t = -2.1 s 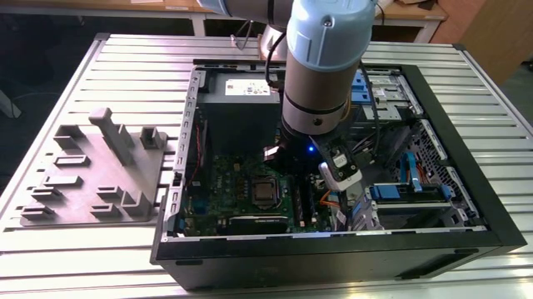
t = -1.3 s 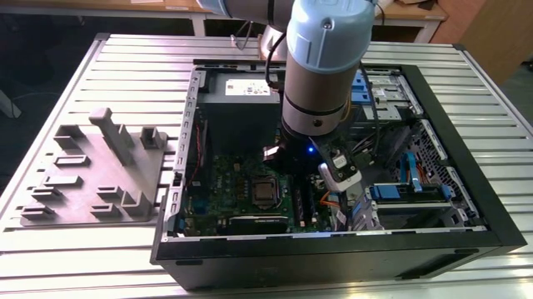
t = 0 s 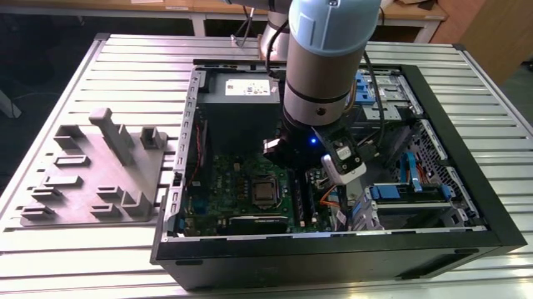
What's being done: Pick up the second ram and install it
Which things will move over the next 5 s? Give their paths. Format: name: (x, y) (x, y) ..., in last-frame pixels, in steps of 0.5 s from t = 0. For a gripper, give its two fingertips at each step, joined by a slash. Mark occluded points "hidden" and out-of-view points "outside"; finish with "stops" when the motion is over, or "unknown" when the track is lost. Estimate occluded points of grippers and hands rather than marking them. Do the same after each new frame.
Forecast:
gripper: (301, 178)/(298, 178) (300, 178)/(300, 178) (300, 178)/(300, 178) (300, 177)/(300, 177) (300, 177)/(300, 177) (300, 176)/(300, 176) (299, 173)/(299, 173) (298, 168)/(298, 168) (297, 163)/(297, 163) (297, 159)/(297, 159) (296, 158)/(296, 158)

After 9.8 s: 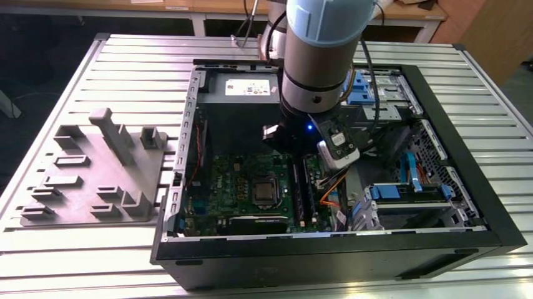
gripper: (297, 162)/(297, 162) (298, 168)/(298, 168) (299, 173)/(299, 173) (300, 178)/(300, 178) (300, 183)/(300, 183) (301, 188)/(301, 188) (302, 193)/(302, 193) (303, 197)/(303, 197) stops

